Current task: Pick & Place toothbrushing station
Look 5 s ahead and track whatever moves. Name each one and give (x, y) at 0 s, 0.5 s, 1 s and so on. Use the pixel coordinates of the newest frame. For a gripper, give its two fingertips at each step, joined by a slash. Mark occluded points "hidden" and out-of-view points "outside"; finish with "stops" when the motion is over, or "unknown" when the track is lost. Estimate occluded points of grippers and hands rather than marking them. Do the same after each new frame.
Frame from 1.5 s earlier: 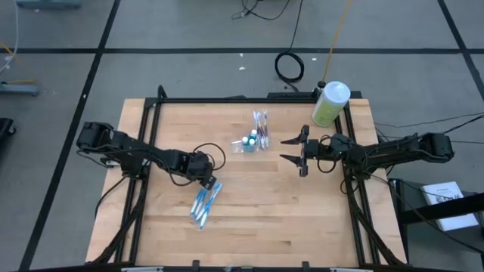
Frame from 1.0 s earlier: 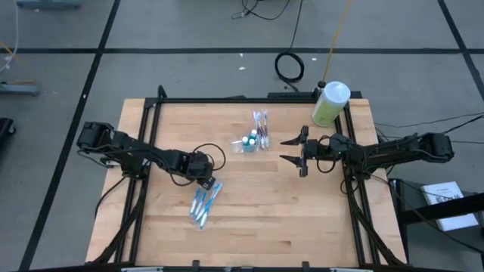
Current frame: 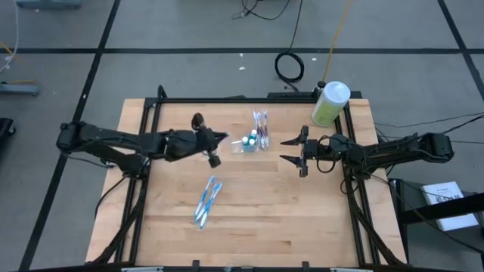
blue and white toothbrush: (217, 145) (224, 140) (231, 136) (237, 131) stops
robot's left gripper: (228, 133)/(229, 133) (229, 116)/(229, 117) (237, 115)/(237, 115) (240, 119)/(240, 120) (241, 122)/(241, 122) (241, 122)/(241, 123) (239, 118)/(241, 122) (237, 114)/(239, 122) (226, 136)/(228, 145) (213, 173)/(217, 180) (209, 175)/(214, 181)

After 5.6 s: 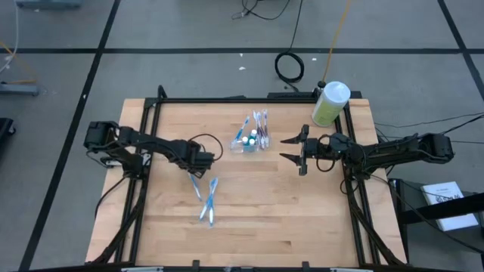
blue and white toothbrush: (194, 184) (199, 186) (204, 189) (206, 190) (205, 189) (200, 187) (219, 168) (232, 152) (234, 140) (236, 130) (234, 128)
blue and white toothbrush: (209, 200) (209, 204) (209, 208) stops
robot's left gripper: (183, 161)/(190, 166) (180, 170)/(189, 173) (211, 171)/(217, 175) (206, 173)/(213, 177) (206, 175)/(212, 178) (209, 172)/(209, 172) (228, 156)/(229, 157) (251, 139)/(251, 140) (248, 126)/(248, 127) (236, 122)/(237, 122) (231, 115)/(231, 115)

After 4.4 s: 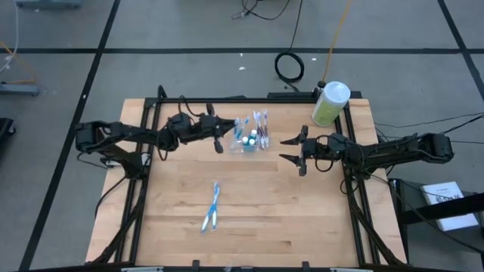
robot's left gripper: (238, 122)/(238, 122) (231, 115)/(231, 116) (233, 115)/(233, 116) (235, 116)/(235, 117) (235, 119)/(236, 120) (235, 119)/(236, 120) (235, 117)/(236, 120) (234, 115)/(236, 118) (235, 120)/(237, 123) (235, 120)/(237, 123) (238, 123)/(239, 127)

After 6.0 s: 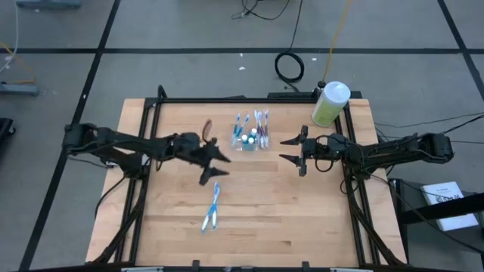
blue and white toothbrush: (211, 210) (211, 210) (211, 210) (210, 205) (216, 182) (222, 160) (231, 136) (240, 121) (218, 110) (183, 113) (195, 128)
robot's left gripper: (232, 161)/(230, 173) (212, 186)/(215, 194) (215, 195)/(219, 202) (214, 195)/(217, 199) (217, 199)/(217, 199) (225, 167)/(225, 168) (232, 130)/(232, 130) (240, 113)/(240, 113) (221, 107)/(221, 107) (171, 103)/(171, 103) (191, 122)/(191, 122)

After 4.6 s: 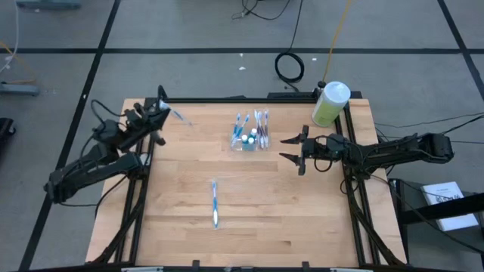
blue and white toothbrush: (176, 114) (199, 129) (216, 129) (227, 128) (236, 127) (236, 128) stops
robot's left gripper: (170, 108)/(170, 108) (195, 124)/(195, 124) (212, 122)/(212, 122) (229, 118)/(229, 118) (234, 118)/(234, 118) (234, 121)/(234, 121) (234, 122)/(234, 122) (234, 122)/(234, 122) (235, 123)/(235, 123) stops

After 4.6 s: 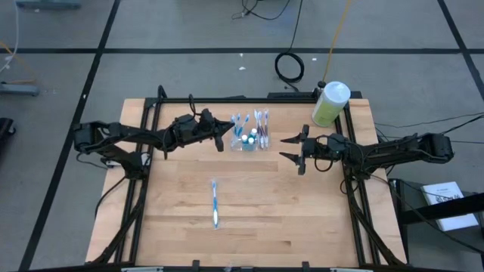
robot's left gripper: (235, 123)/(235, 123) (238, 123)/(238, 123) (238, 126)/(238, 126) (238, 127)/(238, 127) (240, 128)/(240, 128) (240, 128)/(240, 129) (239, 127)/(242, 133) (237, 122)/(241, 129) (227, 166)/(226, 175) (217, 196)/(218, 204) (213, 200)/(216, 206)

